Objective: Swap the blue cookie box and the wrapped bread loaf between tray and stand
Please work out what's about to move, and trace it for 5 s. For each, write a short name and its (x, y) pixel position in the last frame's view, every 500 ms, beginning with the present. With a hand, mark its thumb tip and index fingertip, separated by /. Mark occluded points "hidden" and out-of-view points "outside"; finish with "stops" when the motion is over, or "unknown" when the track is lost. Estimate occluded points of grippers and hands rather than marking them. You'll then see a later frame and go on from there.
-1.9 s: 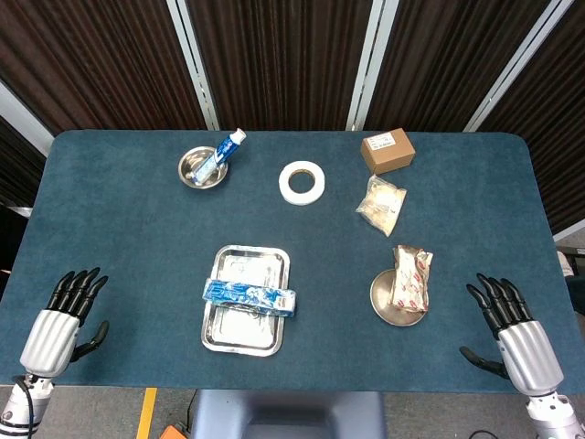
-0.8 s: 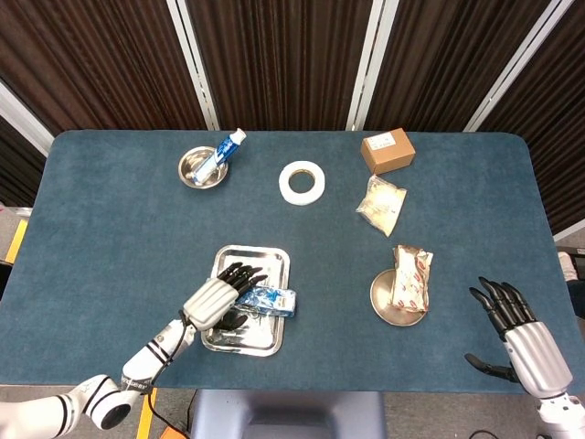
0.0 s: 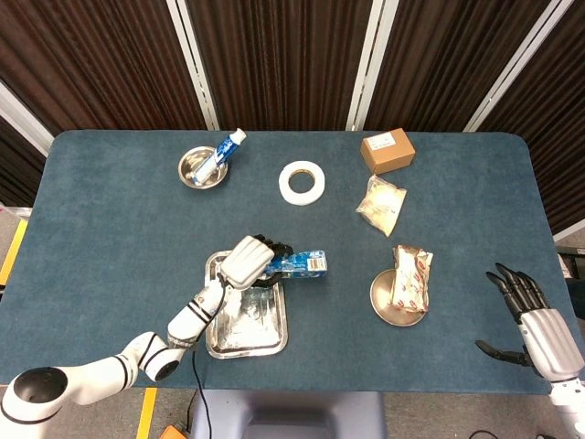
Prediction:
blue cookie box: (282, 266) (311, 232) (317, 233) stops
wrapped bread loaf: (411, 278) (411, 278) (411, 278) (411, 278) (411, 278) (416, 273) (404, 267) (359, 325) (337, 352) stops
left robot hand: (280, 274)/(292, 251) (314, 240)/(319, 218) (318, 243)/(331, 202) (250, 278)/(264, 235) (154, 297)/(156, 249) (154, 296)/(156, 247) (148, 295)/(149, 247) (142, 298)/(141, 249) (136, 297)/(134, 249) (135, 297)/(134, 248) (122, 296)/(120, 247)
right robot hand: (476, 342)/(486, 273) (474, 331)/(484, 263) (465, 337)/(469, 269) (431, 324)/(399, 270) (403, 304)/(383, 267) (407, 290)/(397, 261) (397, 283)/(388, 258) (352, 337)/(343, 318) (339, 360)/(311, 328) (352, 337)/(319, 285) (328, 278)/(311, 224)

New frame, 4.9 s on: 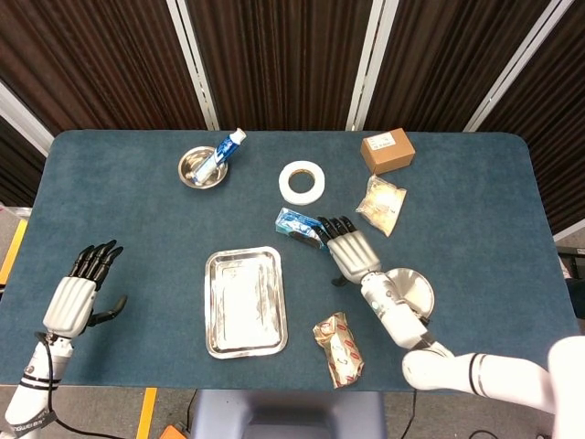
blue cookie box: (317, 233) (317, 233) (319, 237) (336, 247) (373, 266) (403, 282) stops
wrapped bread loaf: (338, 349) (338, 349) (338, 349) (338, 349) (338, 349) (338, 349) (338, 349) (338, 349) (338, 349) (337, 355) (332, 360)
left robot hand: (125, 297)/(122, 248) (112, 293)/(108, 243) (115, 294)/(111, 245) (122, 297)/(121, 249) (141, 313)/(147, 266) (166, 330)/(179, 284) (237, 359)/(267, 322) (292, 369)/(333, 343) (315, 365)/(356, 344) (325, 365)/(352, 350) (325, 366)/(344, 353)
right robot hand: (333, 282)/(314, 228) (312, 262)/(299, 209) (320, 260)/(309, 216) (342, 265)/(333, 227) (381, 290)/(366, 242) (419, 310)/(402, 252) (465, 329)/(466, 261) (489, 335)/(497, 265) (495, 330)/(503, 260) stops

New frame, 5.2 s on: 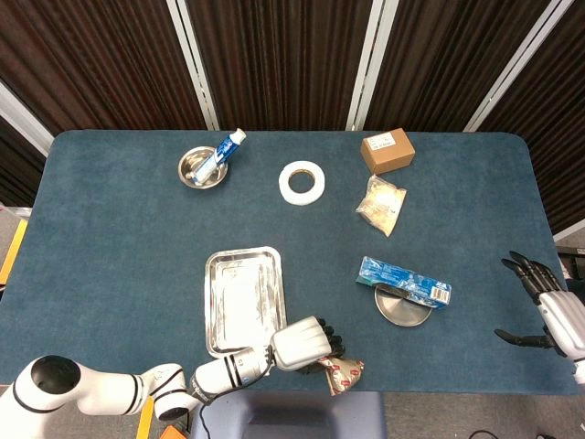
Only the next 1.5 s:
wrapped bread loaf: (329, 361) (255, 303) (245, 300) (245, 300)
left robot hand: (324, 367)/(343, 352) (256, 309)/(266, 293) (237, 317)/(261, 276) (128, 317)/(127, 269)
right robot hand: (495, 331)/(502, 260) (495, 332)/(503, 261) (490, 335)/(495, 264) (491, 343)/(494, 274)

